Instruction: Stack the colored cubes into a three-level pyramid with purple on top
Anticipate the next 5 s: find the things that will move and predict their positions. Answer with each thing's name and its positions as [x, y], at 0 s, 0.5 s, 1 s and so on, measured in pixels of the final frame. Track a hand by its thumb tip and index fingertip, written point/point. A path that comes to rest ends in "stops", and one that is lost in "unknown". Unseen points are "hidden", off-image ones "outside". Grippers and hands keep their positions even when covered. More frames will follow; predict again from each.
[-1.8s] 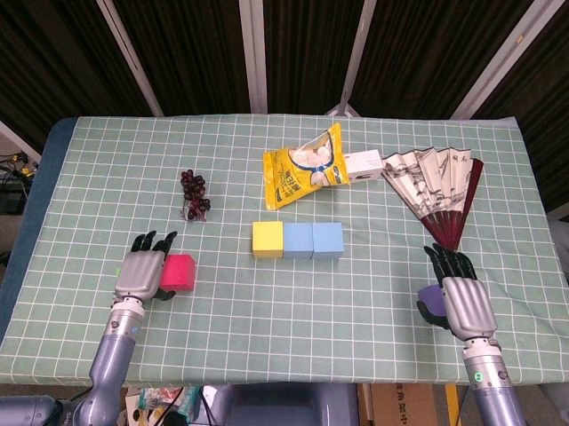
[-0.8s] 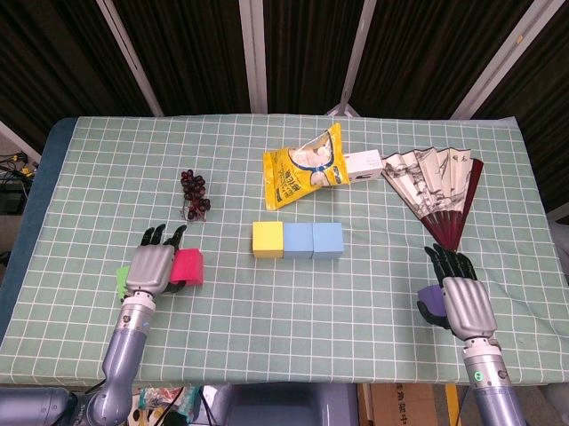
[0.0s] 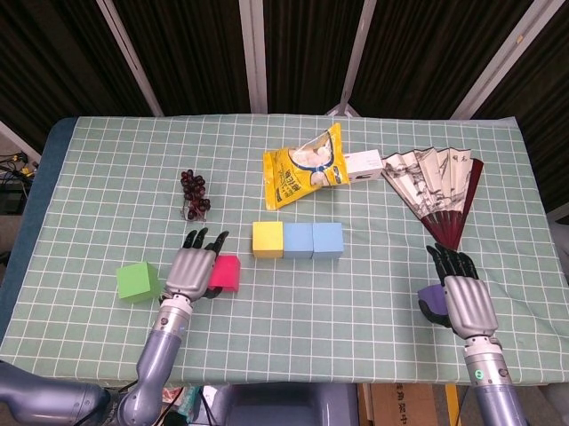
red cube: [223, 273] [235, 261] [255, 237] [282, 217] [301, 222] [311, 225] [313, 227] [314, 228] stops
left robot hand: [221, 288]/[227, 233] [233, 277]/[239, 217] [254, 253]/[260, 190] [284, 231]/[289, 170] [302, 236]/[310, 176] [311, 239]/[319, 180] [313, 241]/[320, 182] [315, 243]/[322, 184] [317, 244]/[325, 186] stops
right robot hand: [421, 301]/[428, 247] [421, 300]/[429, 246] [424, 297]/[434, 244] [429, 291]/[442, 239] stops

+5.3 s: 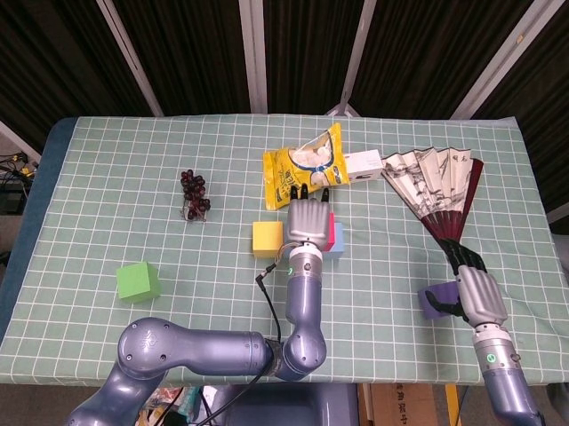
green cube: [139, 282] [139, 282] [139, 282] [139, 282] [139, 282] [139, 282] [139, 282] [139, 282] [139, 282] [146, 279] [179, 253]
left robot hand: [319, 246]/[326, 188] [320, 248]/[326, 190] [321, 251]/[327, 193] [313, 253]/[322, 187] [265, 249]/[270, 179] [202, 256]/[202, 187] [153, 276]/[148, 212] [134, 293]/[129, 231] [134, 301]/[132, 242] [144, 294]/[142, 239] [177, 270]/[180, 213]

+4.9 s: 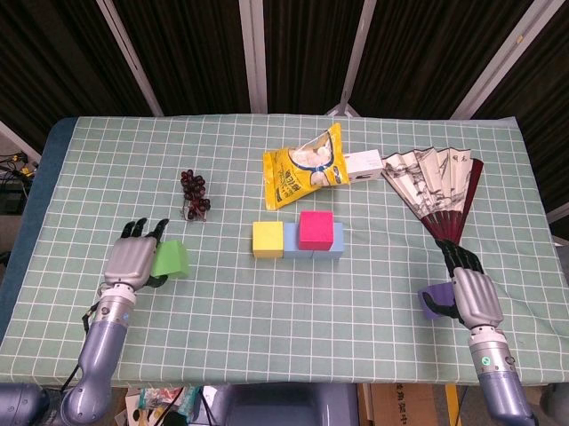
green cube: [168, 260] [224, 227] [267, 228] [280, 229] stops
left robot hand: [166, 277]/[167, 220] [220, 244]/[231, 185] [265, 241]/[277, 185] [278, 241]/[292, 186] [281, 241]/[295, 187] [285, 244]/[300, 189] [284, 243]/[298, 189] [284, 244]/[300, 190] [283, 241]/[297, 187] stops

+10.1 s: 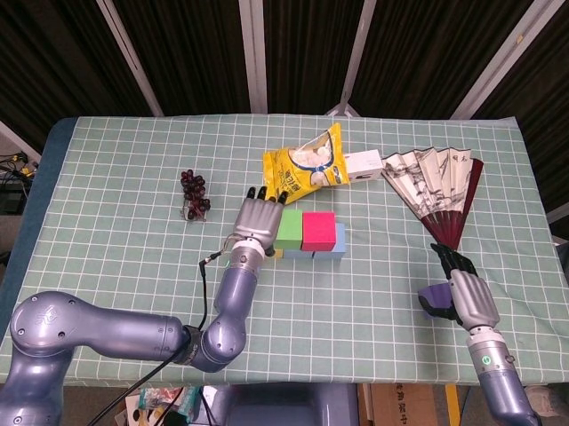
left robot hand: [274, 251]/[285, 193] [278, 253]/[290, 195] [281, 256]/[294, 198] [283, 257]/[297, 200] [283, 257]/[296, 199] [284, 255]/[295, 198] [284, 254]/[295, 198] [279, 252]/[289, 195] [264, 247]/[272, 185] [213, 259]/[214, 192] [162, 286]/[158, 217]

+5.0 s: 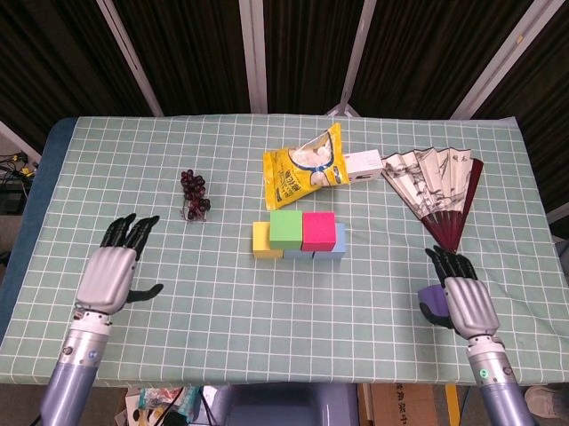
purple cube: [438, 301] [438, 301] [438, 301] [438, 301] [435, 299] [423, 292] [407, 263] [357, 229] [313, 219] hidden hidden
left robot hand: [162, 286]/[158, 217] [139, 296]/[130, 226] [135, 294]/[126, 225] [137, 295]/[127, 225] [138, 296]/[129, 226] [136, 293]/[125, 223] [137, 293]/[126, 223] [137, 292]/[126, 223] [132, 289]/[121, 219] stops
right robot hand: [421, 304]/[426, 249] [435, 313]/[432, 259] [440, 324]/[426, 272] [440, 321]/[425, 271] [438, 317]/[426, 266] [423, 311]/[420, 256] [407, 283]/[408, 223] [359, 249]/[355, 185] [314, 241]/[303, 178] [304, 240]/[297, 175] [303, 238]/[300, 172]

